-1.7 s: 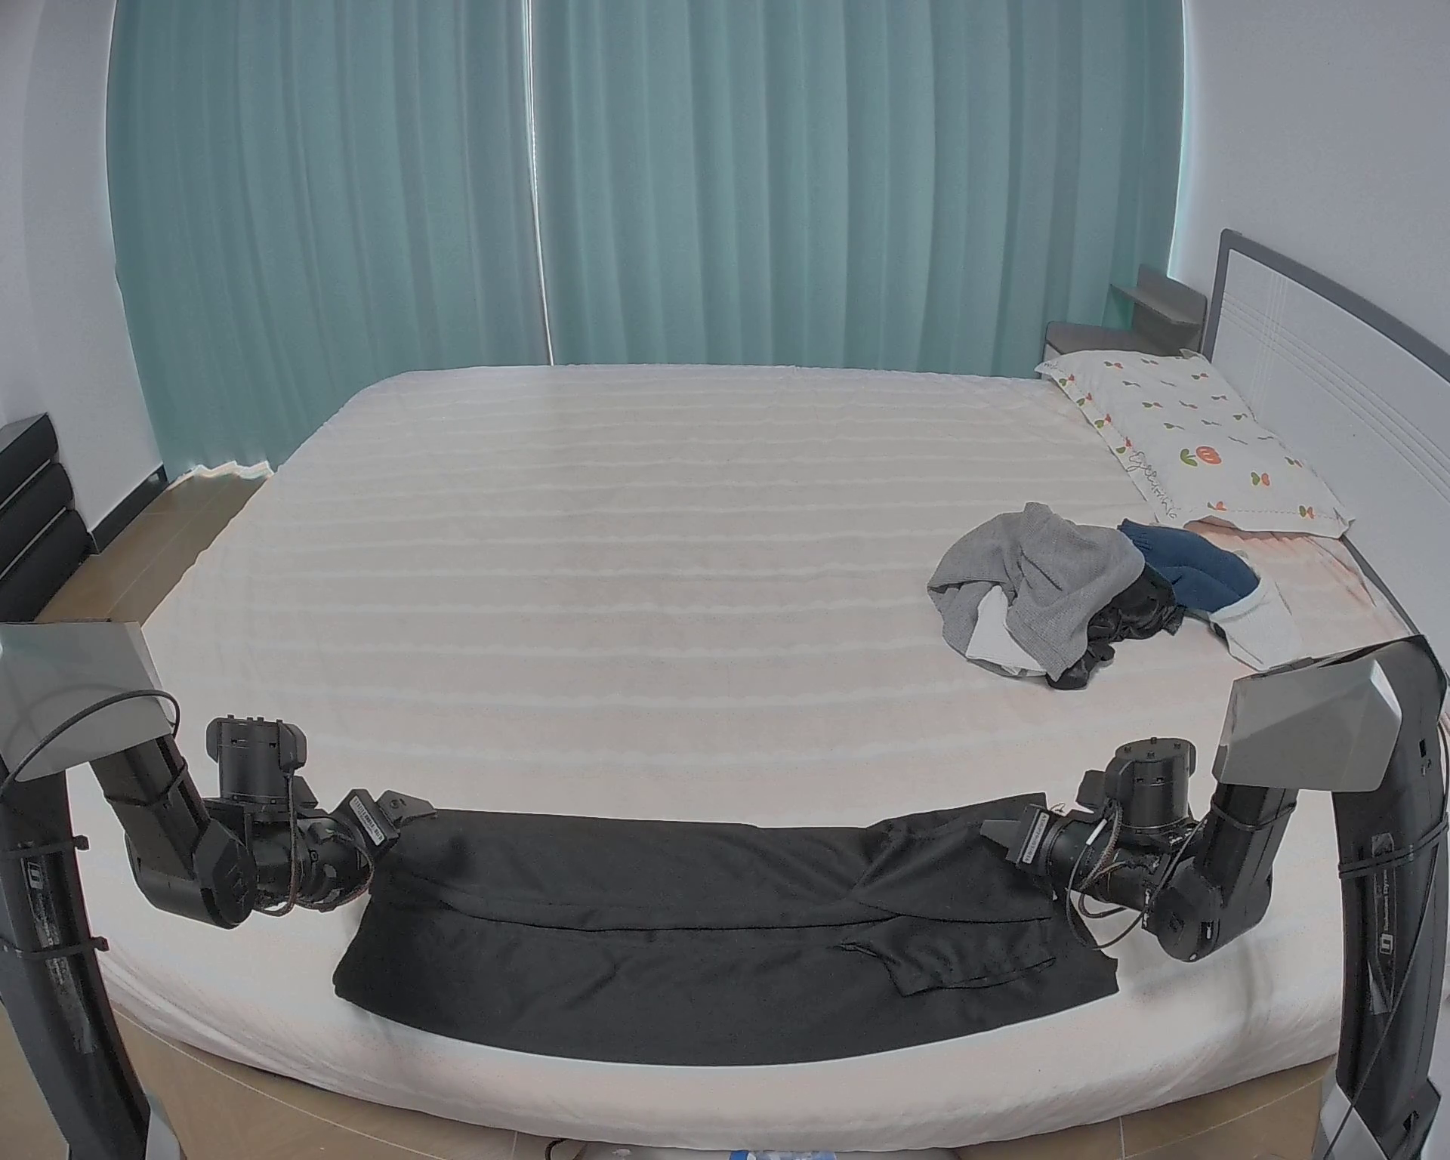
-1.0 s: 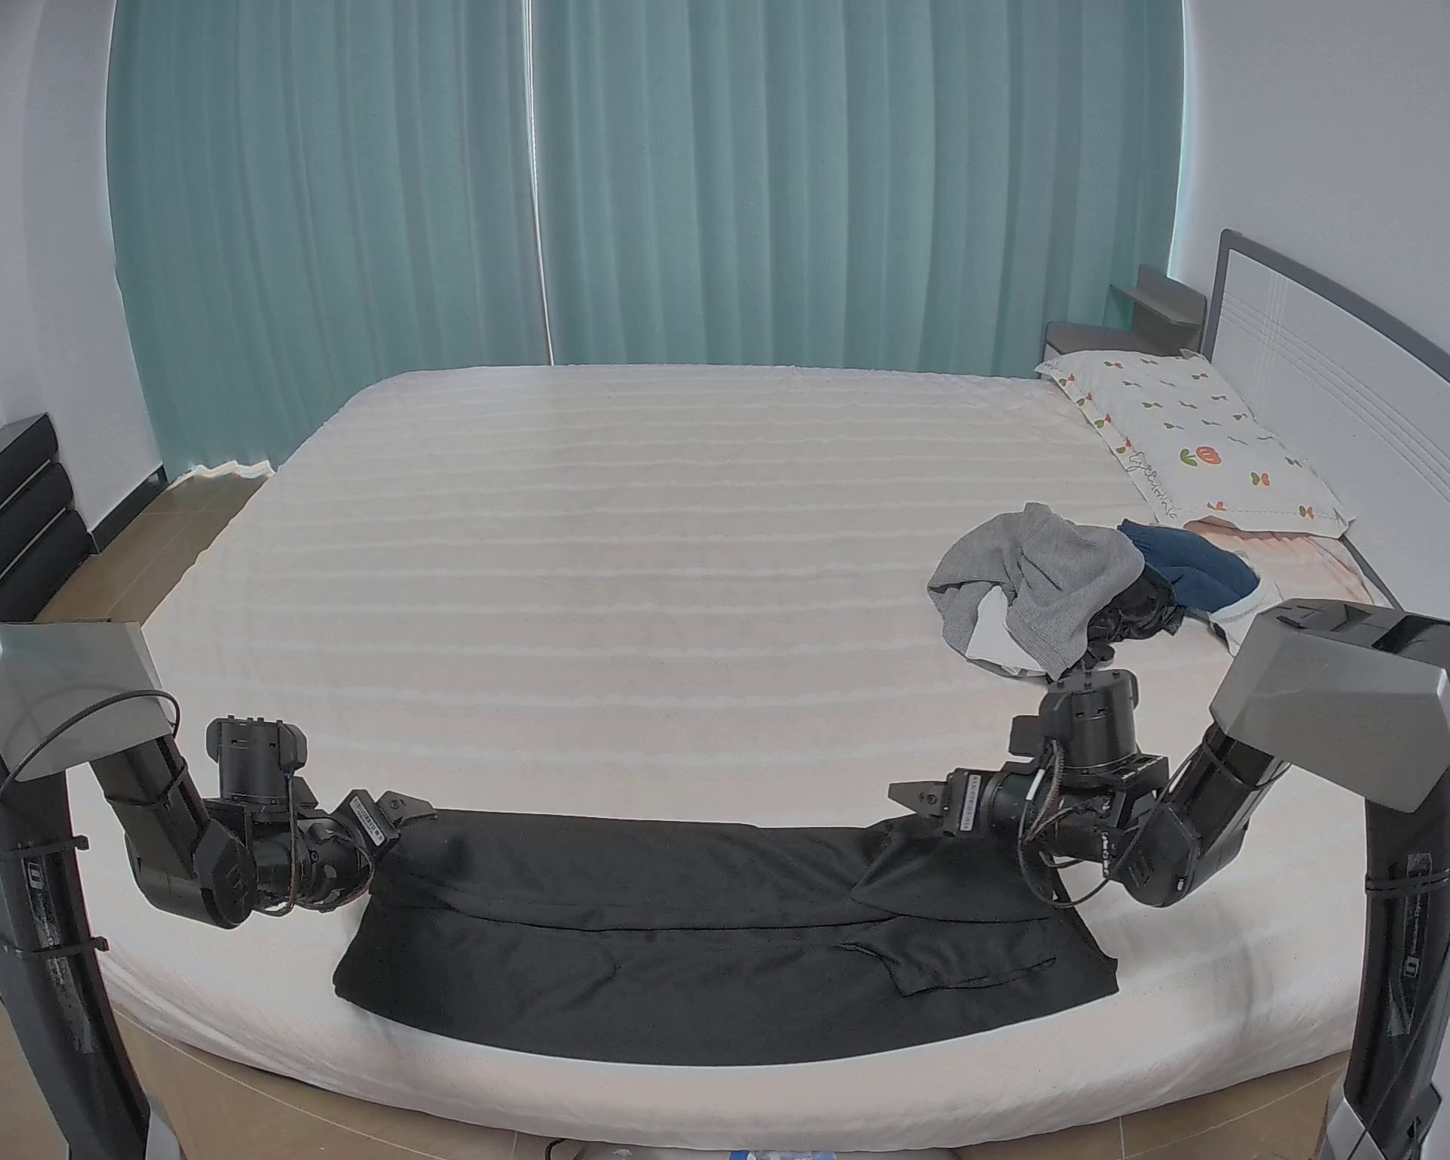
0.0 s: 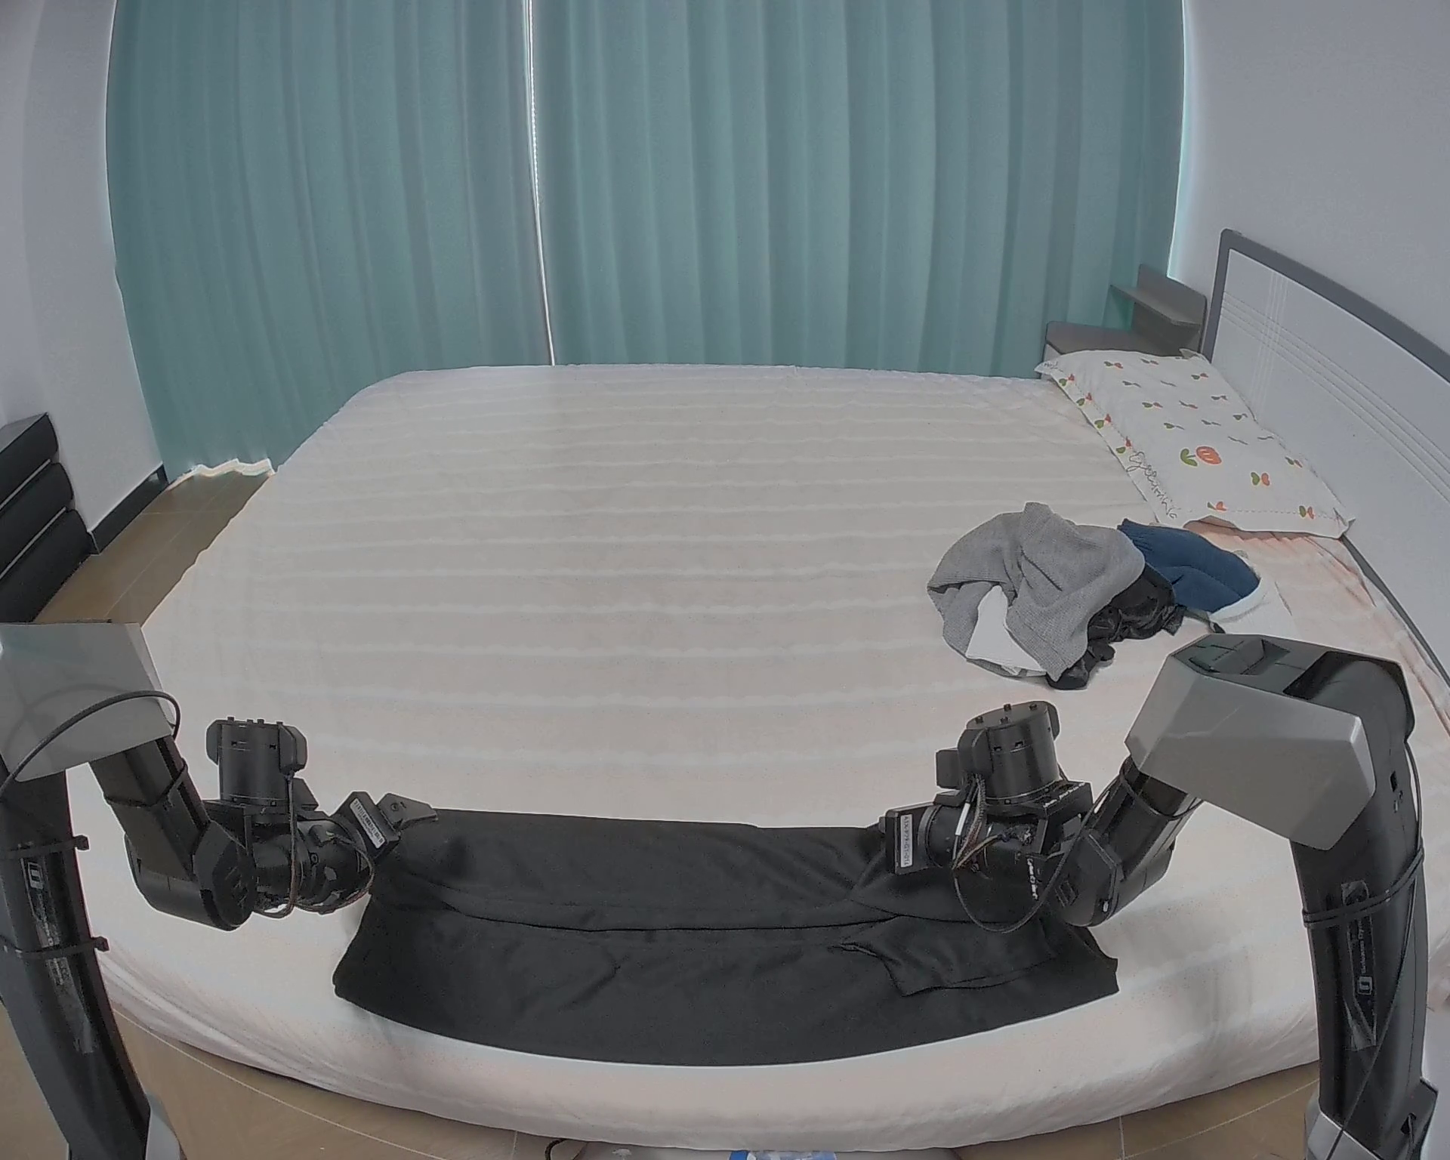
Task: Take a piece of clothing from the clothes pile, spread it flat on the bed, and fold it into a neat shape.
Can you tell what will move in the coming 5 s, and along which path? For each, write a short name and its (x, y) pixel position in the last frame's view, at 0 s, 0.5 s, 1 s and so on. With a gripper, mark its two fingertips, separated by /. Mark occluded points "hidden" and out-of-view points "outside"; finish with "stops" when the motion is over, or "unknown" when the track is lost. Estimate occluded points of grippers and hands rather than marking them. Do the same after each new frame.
robot's left gripper: (371, 876)/(430, 816) (371, 876)/(430, 816) (371, 877)/(430, 817) (371, 877)/(430, 817) (371, 876)/(430, 815) (372, 875)/(431, 815) (372, 878)/(432, 818) (369, 857)/(429, 798) (383, 831)/(446, 777) (404, 811)/(407, 808) (392, 812)/(400, 805)
robot's right gripper: (887, 808)/(892, 808) (870, 790)/(875, 789) (826, 791)/(899, 782) (898, 769)/(982, 789) (956, 781)/(1022, 822) (965, 807)/(1006, 830) (999, 803)/(1002, 805) (973, 781)/(1034, 819) (977, 778)/(1037, 816) (978, 785)/(1039, 823) (977, 791)/(1038, 828)

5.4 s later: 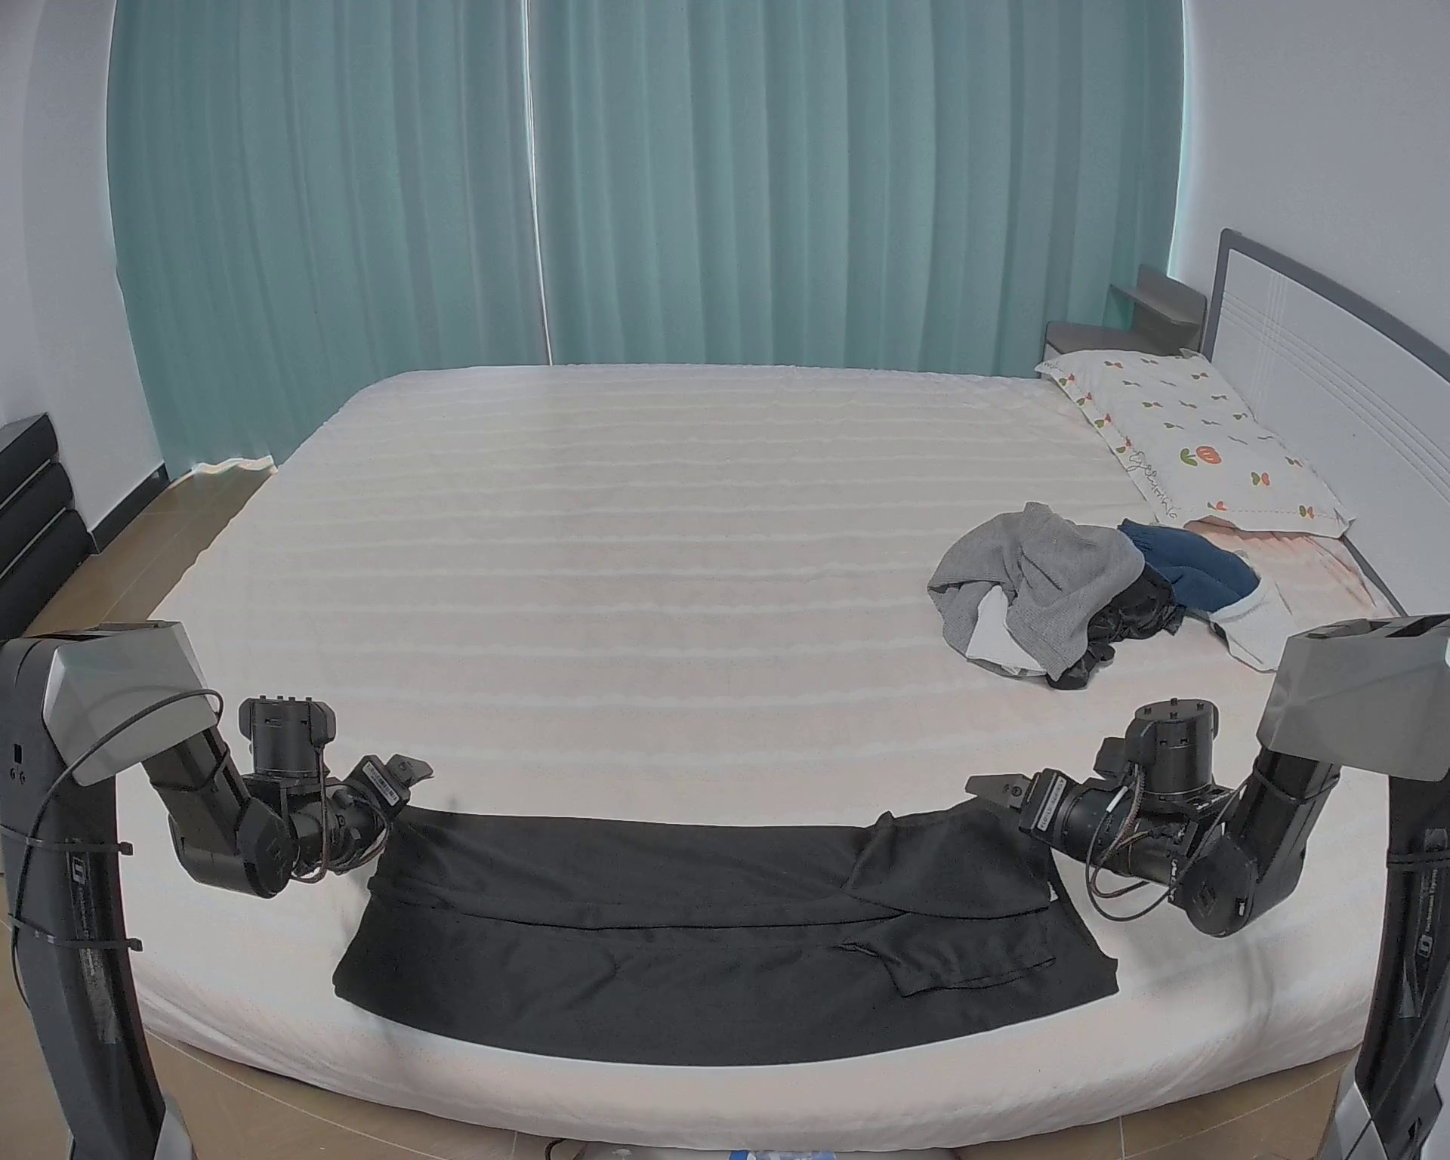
black shirt: (725, 931) (725, 931) (721, 890) stops
robot's right gripper: (975, 773)/(1040, 811) (962, 876)/(1022, 938) (948, 891)/(1006, 954) (937, 880)/(994, 941) (927, 879)/(987, 935) (944, 888)/(961, 903) (956, 914)/(960, 917) (971, 940)/(975, 942) (945, 936)/(998, 969) (947, 834)/(1006, 890) (914, 857)/(978, 904)

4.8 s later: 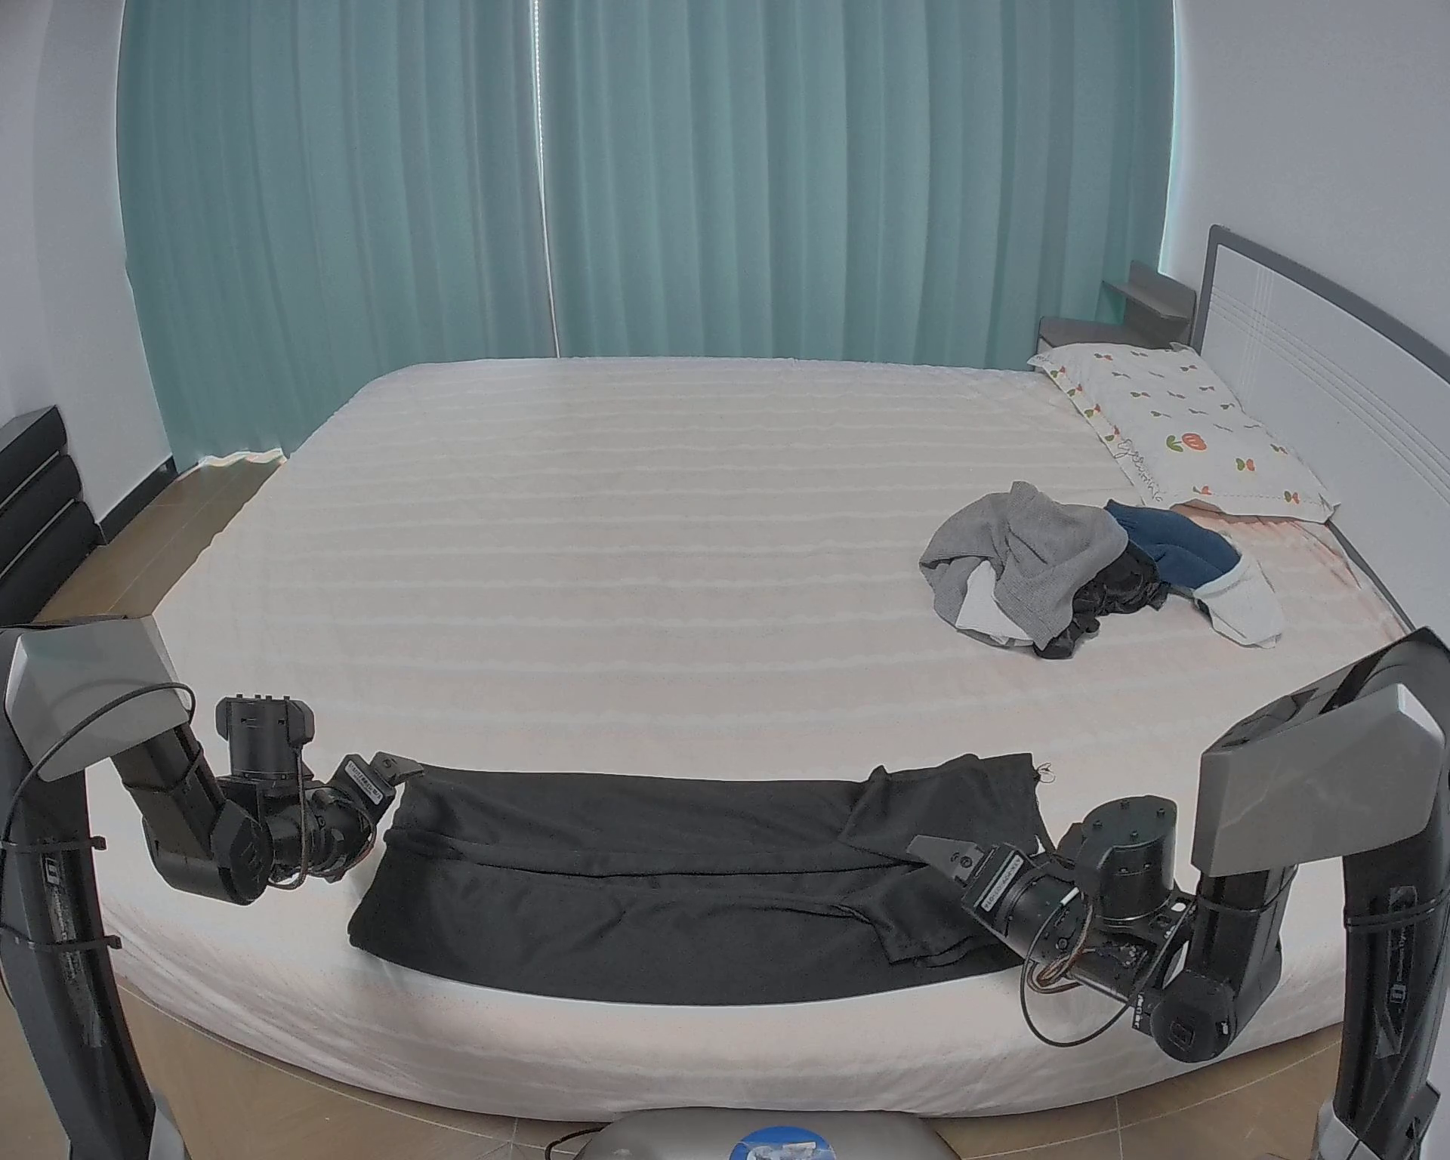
black shirt: (721, 881) (721, 881) (722, 894) (724, 907) (725, 920) stops
robot's left gripper: (369, 843)/(417, 772) (369, 844)/(417, 773) (363, 831)/(409, 757) (363, 827)/(418, 764) (384, 822)/(438, 767) (390, 809)/(394, 806) (378, 826)/(398, 809) (366, 848)/(432, 803) (370, 855)/(443, 832) (375, 880)/(451, 865) (410, 877)/(415, 876)
robot's right gripper: (916, 836)/(977, 889) (927, 876)/(992, 922) (976, 820)/(1032, 876) (989, 803)/(1042, 862) (985, 815)/(1039, 873) (981, 822)/(1035, 879) (982, 824)/(1036, 882) (994, 826)/(1046, 884) (985, 849)/(1038, 905) stops

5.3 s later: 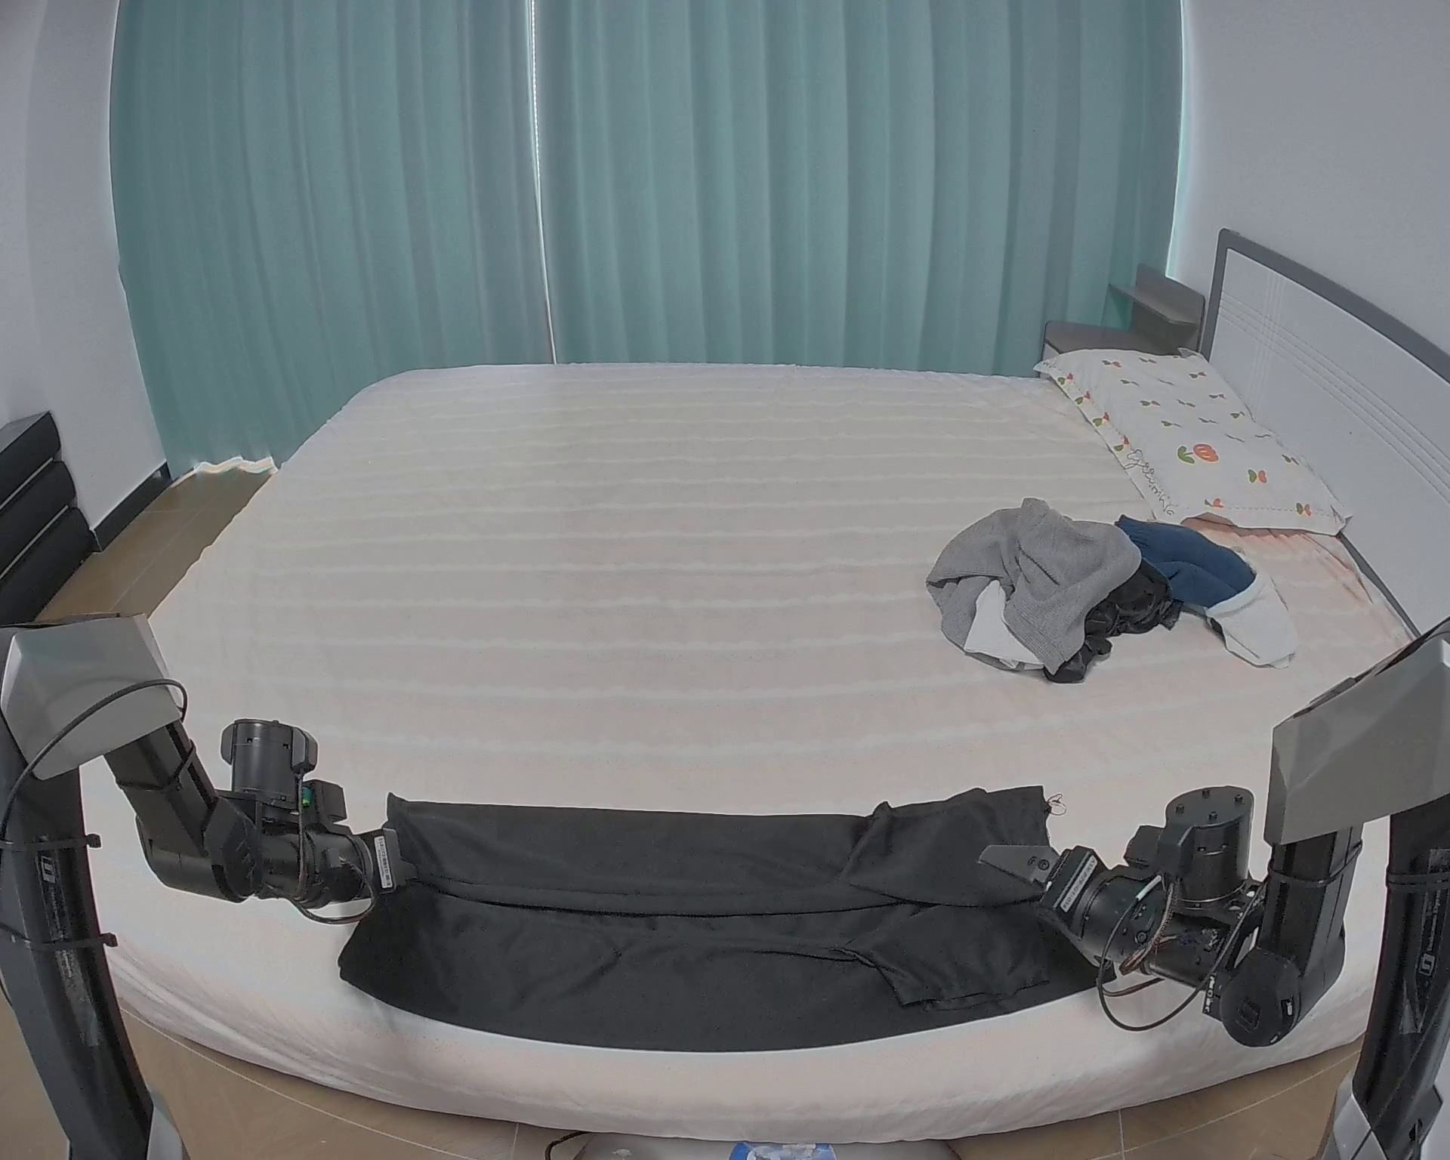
black shirt: (725, 920) (723, 904) (710, 896) (688, 894) (666, 891) (622, 889) (586, 894) (578, 896) (580, 894) (582, 882) (584, 865)
robot's left gripper: (406, 876)/(412, 875) (405, 873)/(410, 872) (433, 840)/(438, 837) (449, 825)/(455, 823) (509, 811)/(516, 808) (605, 798)/(613, 797) (666, 820)/(685, 815) (630, 854)/(739, 814) (510, 873)/(591, 804) (474, 889)/(539, 811) (475, 889)/(538, 810)
robot's right gripper: (994, 840)/(1045, 897) (1044, 787)/(1088, 852) (1043, 786)/(1086, 851) (1037, 798)/(1081, 862) (1029, 810)/(1074, 872) (1014, 831)/(1062, 891) (1007, 840)/(1057, 899) (1000, 849)/(1051, 906) (994, 859)/(1046, 915) stops

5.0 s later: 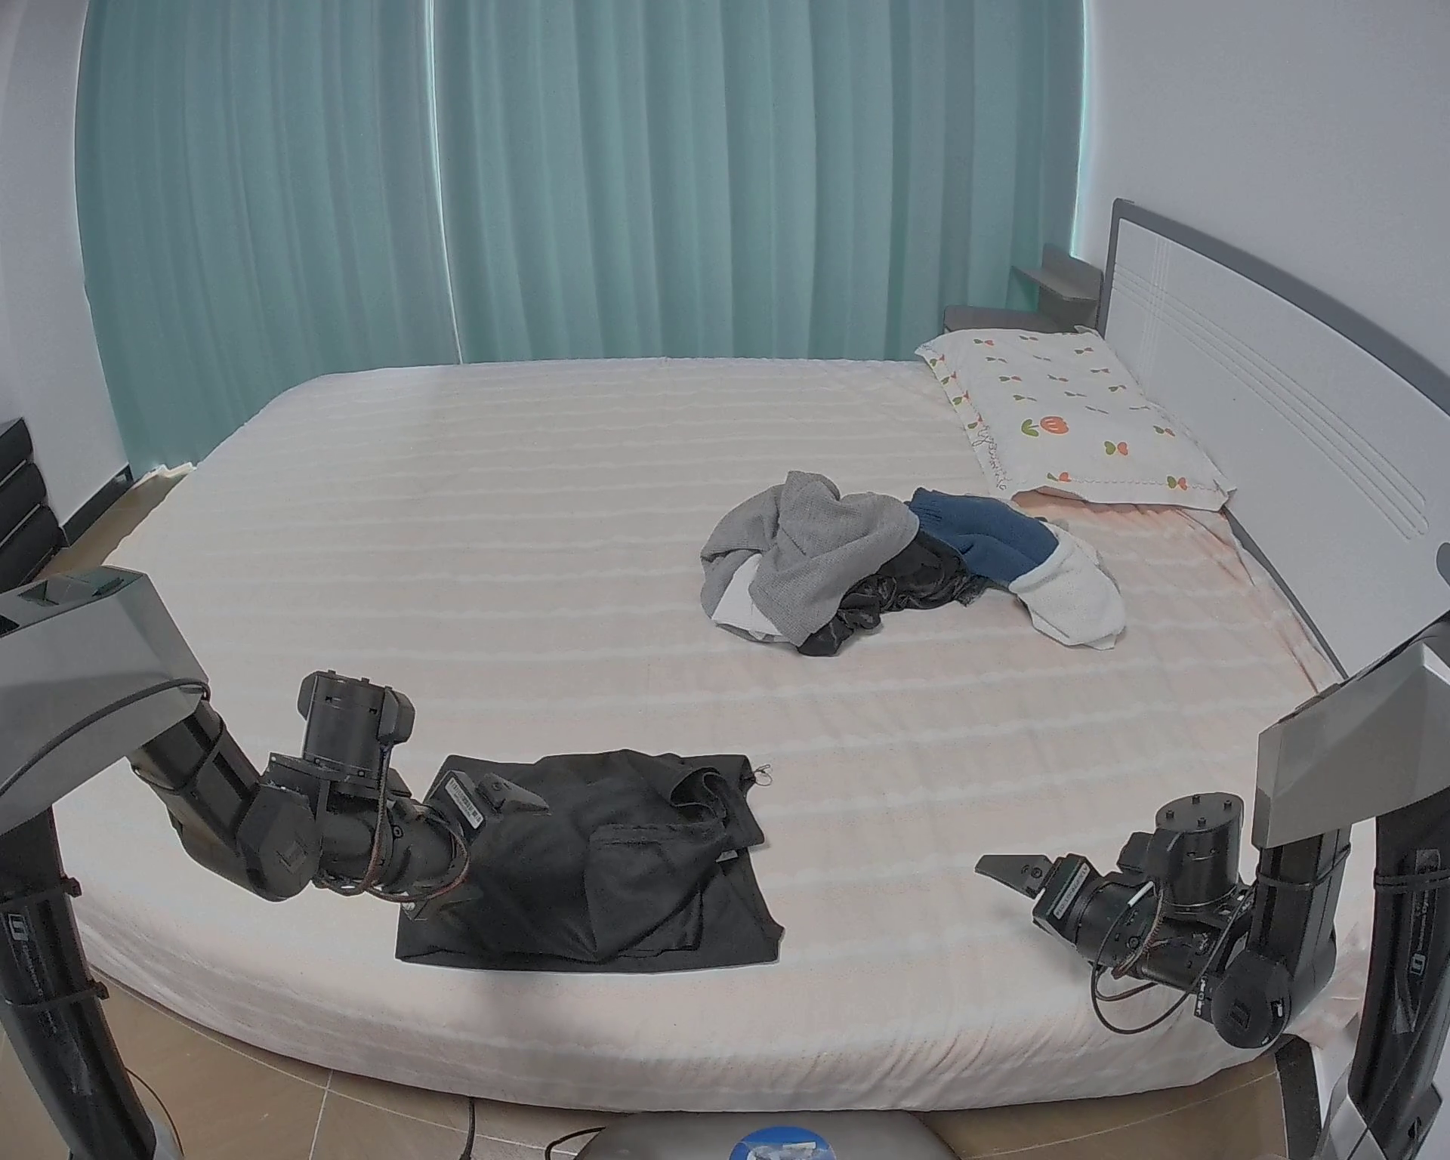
black shirt: (584, 865) (671, 870) (777, 868) (827, 879) (847, 884) stops
robot's right gripper: (984, 853)/(1039, 907) (984, 848)/(1045, 896) (945, 842)/(1031, 860) (862, 833)/(969, 824) (859, 853)/(966, 825) (923, 864)/(932, 861) (985, 855)/(1005, 850) (868, 823)/(973, 799) (902, 850)/(918, 845) (952, 862)/(958, 860) (1011, 892)/(1016, 890)

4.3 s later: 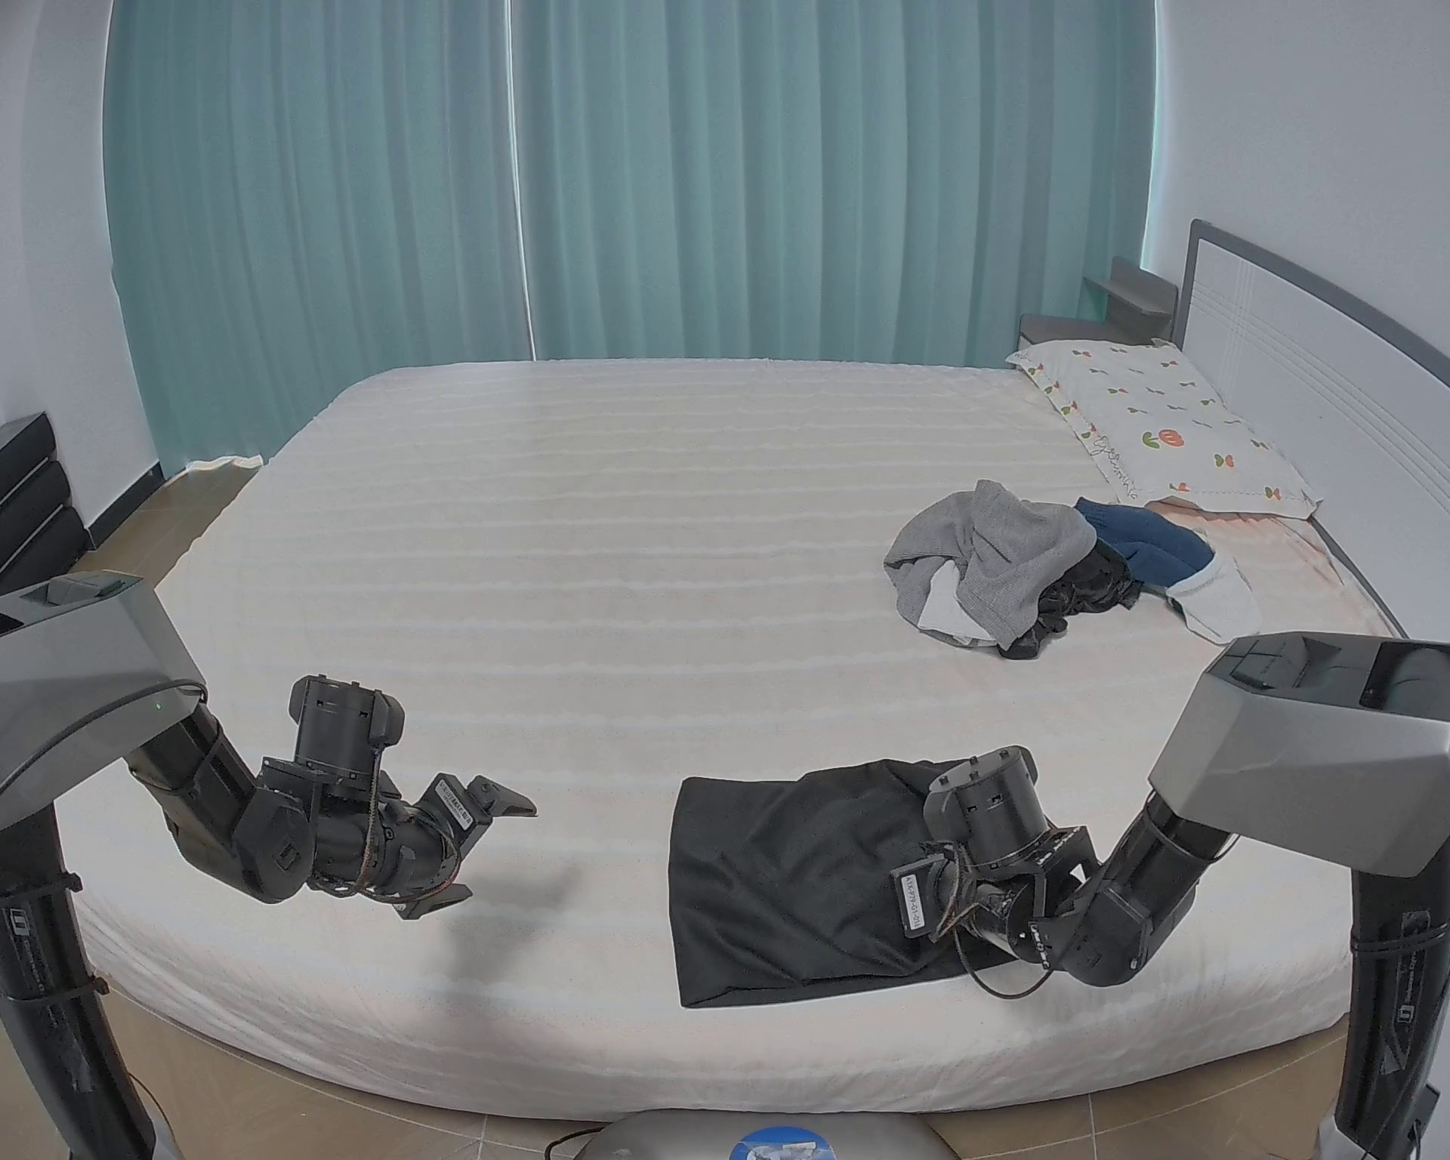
black shirt: (847, 884) (847, 884) (847, 884) (847, 884) (854, 909) stops
robot's right gripper: (930, 853)/(936, 851) (992, 871)/(998, 870) (1015, 911)/(1034, 908) (1006, 882)/(1098, 877) (954, 780)/(1022, 822) (915, 778)/(977, 824) (977, 780)/(980, 782) (969, 768)/(998, 795) (982, 788)/(1041, 832) (921, 870)/(990, 899) (966, 902)/(1042, 924)

